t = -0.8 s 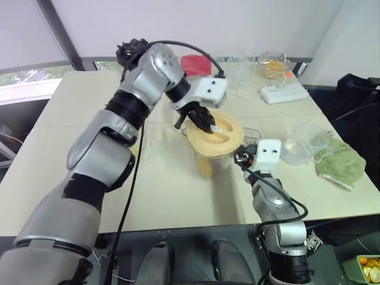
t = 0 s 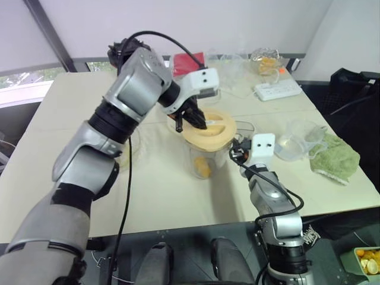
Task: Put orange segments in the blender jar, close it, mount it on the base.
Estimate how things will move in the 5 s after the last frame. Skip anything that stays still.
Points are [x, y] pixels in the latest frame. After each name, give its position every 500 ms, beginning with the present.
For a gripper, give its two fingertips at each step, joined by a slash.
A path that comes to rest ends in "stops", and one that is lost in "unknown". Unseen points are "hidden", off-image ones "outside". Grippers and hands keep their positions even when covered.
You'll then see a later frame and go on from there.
clear blender jar: [209, 147] [207, 145] [201, 144] [204, 110] [207, 67] [204, 35] [179, 45] [177, 53] [178, 61] stops
yellow blender lid: [208, 129] [206, 127] [200, 128] hidden hidden hidden [176, 1] [174, 11] [175, 24] [176, 29] [175, 28]
orange segments: [202, 166] [200, 164] [194, 162] [197, 130] [199, 90] [197, 61] [175, 71] [174, 78] [176, 85] stops
left gripper: [206, 129]/[205, 120] [207, 129]/[205, 107] [240, 69]/[227, 53] [218, 77]/[202, 65] [190, 112]/[173, 100] [167, 139]/[149, 128] [160, 137]/[140, 127] [157, 137]/[135, 127] [155, 135]/[133, 127] [155, 133]/[132, 125] [156, 132]/[134, 123]
right gripper: [233, 141]/[241, 138] [232, 139]/[240, 135] [227, 137]/[235, 134] [231, 100]/[239, 97] [235, 54]/[242, 51] [233, 19]/[240, 16] [205, 33]/[213, 30] [202, 43]/[209, 40] [201, 53]/[209, 50] [203, 66]/[217, 61] [205, 78]/[228, 71]

